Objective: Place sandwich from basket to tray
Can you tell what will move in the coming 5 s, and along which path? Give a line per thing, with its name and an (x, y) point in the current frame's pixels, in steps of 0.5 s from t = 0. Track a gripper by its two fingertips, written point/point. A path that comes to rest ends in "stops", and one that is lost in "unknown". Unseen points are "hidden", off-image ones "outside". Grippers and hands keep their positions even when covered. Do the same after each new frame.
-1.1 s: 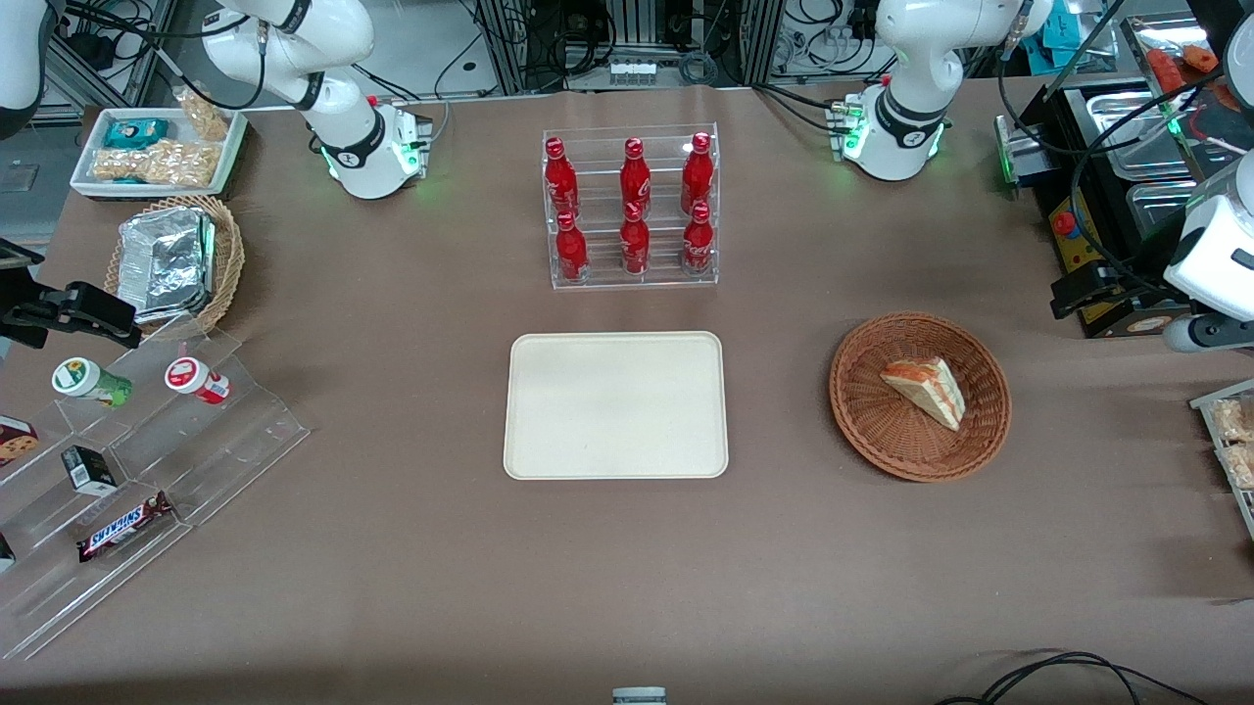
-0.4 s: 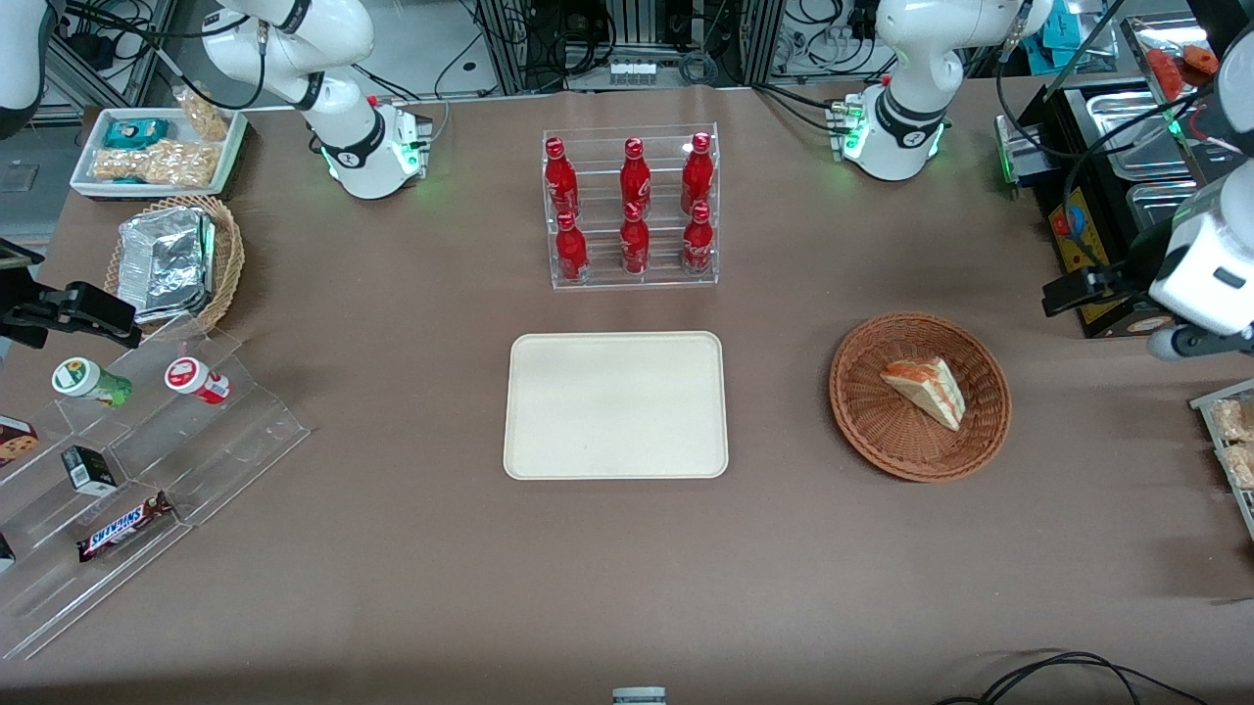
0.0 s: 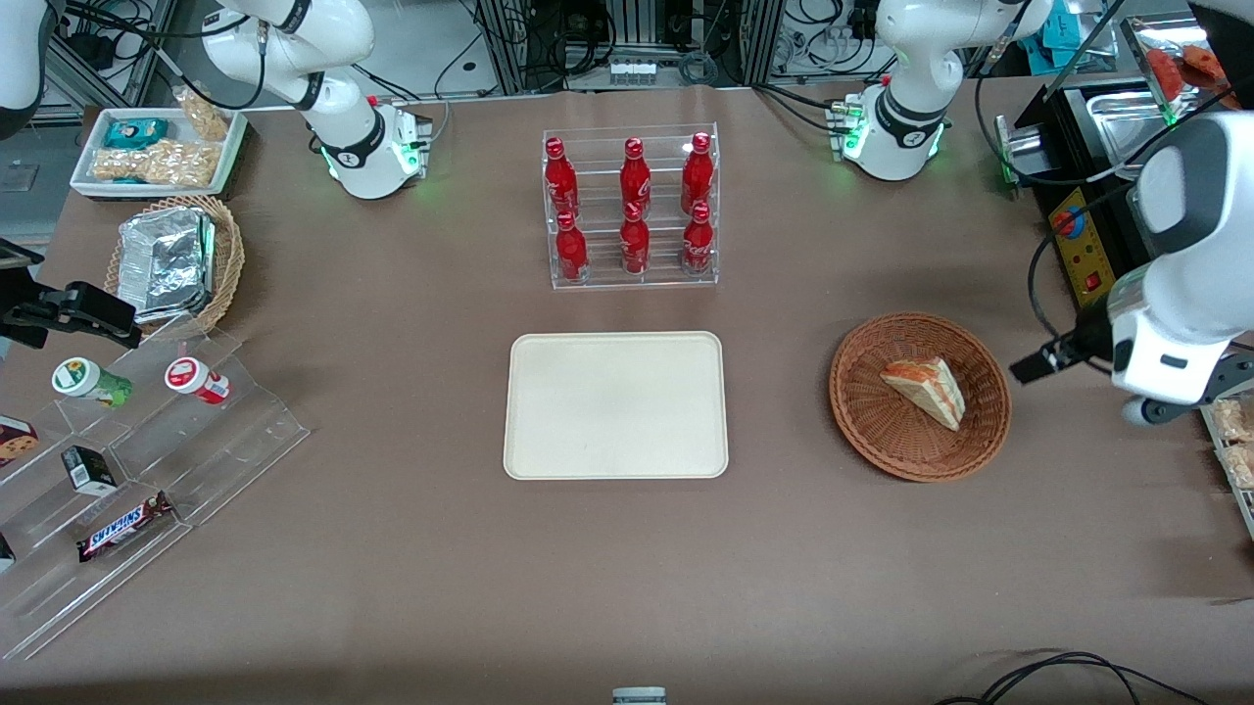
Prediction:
triangular sandwich: (929, 390) (929, 390) (927, 390) (925, 391) (921, 396) (845, 389) (737, 390) (629, 395) (614, 396) stops
gripper: (1017, 372)/(1075, 341) (969, 420)/(1009, 385) (933, 417)/(969, 384) (910, 410)/(943, 377) (900, 404)/(919, 383) (864, 381)/(880, 371) (683, 377)/(693, 375) (613, 384)/(621, 383) (592, 394)/(631, 385) (625, 396)/(680, 382) (834, 386)/(904, 373)

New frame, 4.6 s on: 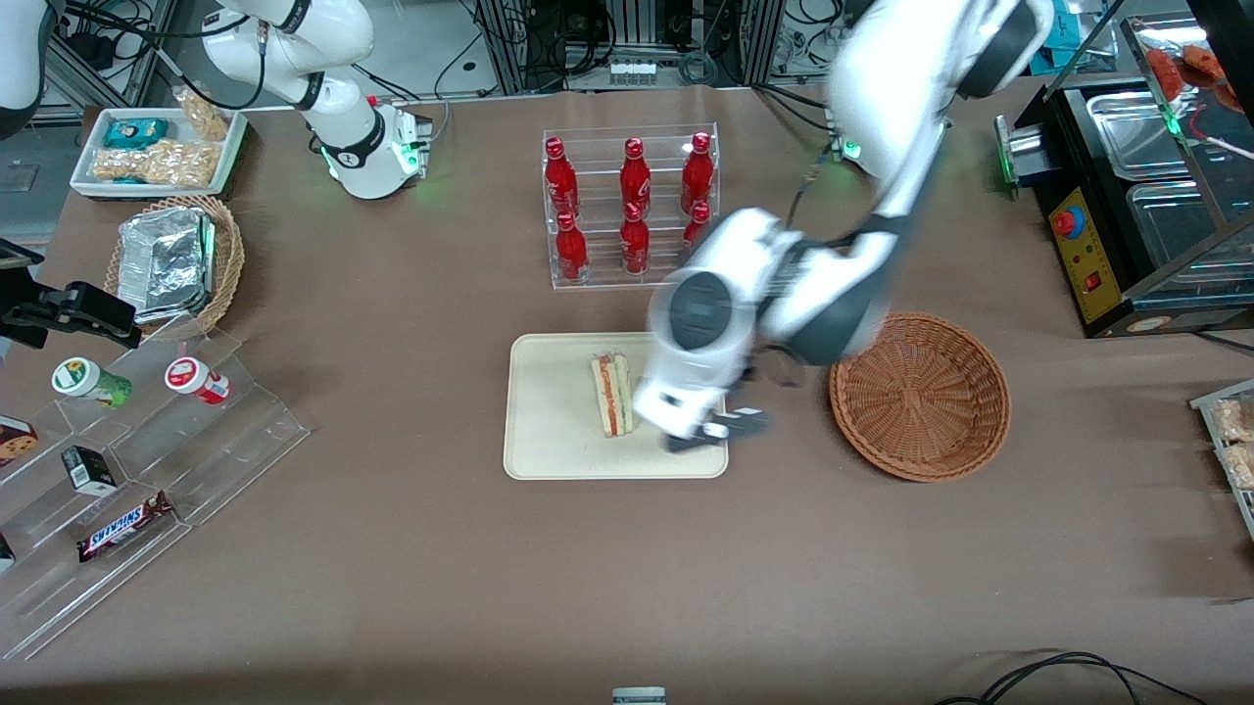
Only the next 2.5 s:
gripper: (674, 401)/(734, 386) (885, 371)/(957, 360) (1014, 306)/(1089, 293) (1031, 244)/(1110, 231) (1028, 239)/(1106, 227) (1035, 260)/(1112, 247)

